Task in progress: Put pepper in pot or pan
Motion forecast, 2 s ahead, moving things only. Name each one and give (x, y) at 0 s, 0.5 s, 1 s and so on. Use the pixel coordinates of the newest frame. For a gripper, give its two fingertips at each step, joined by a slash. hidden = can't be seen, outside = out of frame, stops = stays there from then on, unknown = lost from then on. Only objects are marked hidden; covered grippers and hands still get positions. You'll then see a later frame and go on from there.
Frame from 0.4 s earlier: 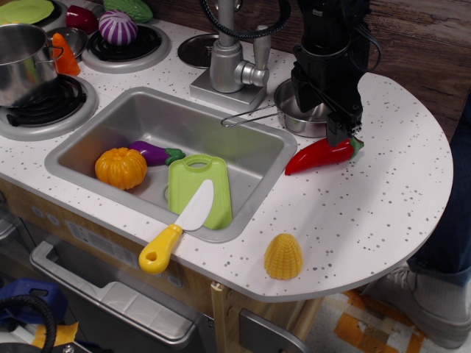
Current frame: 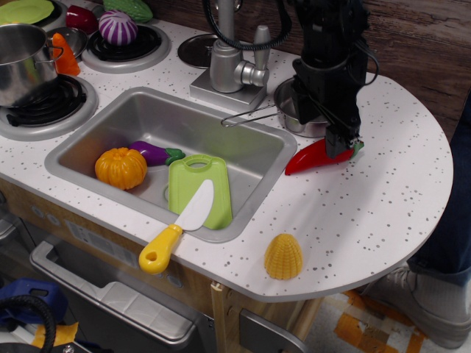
red chili pepper: (325, 154) (325, 154) (325, 156) (325, 122) (327, 62)
black robot gripper: (303, 123)/(332, 157) (309, 137)/(337, 169) (314, 148)/(337, 175) (318, 114)/(337, 139) (322, 54)/(339, 79)

